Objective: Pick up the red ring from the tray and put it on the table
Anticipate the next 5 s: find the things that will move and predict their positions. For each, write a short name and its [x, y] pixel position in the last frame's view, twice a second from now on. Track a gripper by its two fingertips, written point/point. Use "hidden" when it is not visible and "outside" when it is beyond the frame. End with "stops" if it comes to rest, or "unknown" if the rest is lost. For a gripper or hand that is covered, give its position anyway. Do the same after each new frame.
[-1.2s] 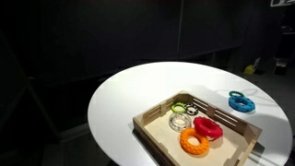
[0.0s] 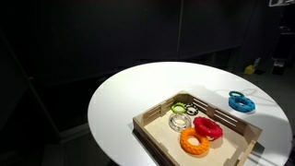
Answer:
red ring: [208, 128] [208, 128] [208, 128] [208, 128] [208, 128] [208, 128] [208, 128] [208, 128] [206, 122] [205, 115] [204, 107]
black robot gripper: [277, 74]/[284, 68] [258, 75]/[269, 68] [236, 83]/[247, 74] [223, 101]/[234, 88] [220, 105]/[231, 91] [216, 110]/[227, 95] [206, 119]/[217, 105] [200, 131]/[212, 116] [199, 126]/[209, 113] [198, 120]/[206, 110] [199, 112]/[204, 105]

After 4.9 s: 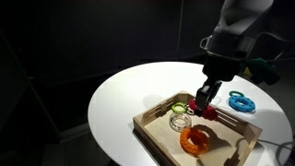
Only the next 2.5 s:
red ring: [203, 110] [210, 92] [228, 86] [239, 87] [232, 92] [225, 97]
black robot gripper: [198, 115]/[203, 107] [205, 96]/[209, 90] [222, 88]/[226, 83] [232, 90]/[236, 84] [235, 90]/[243, 85] [237, 90]/[249, 85]

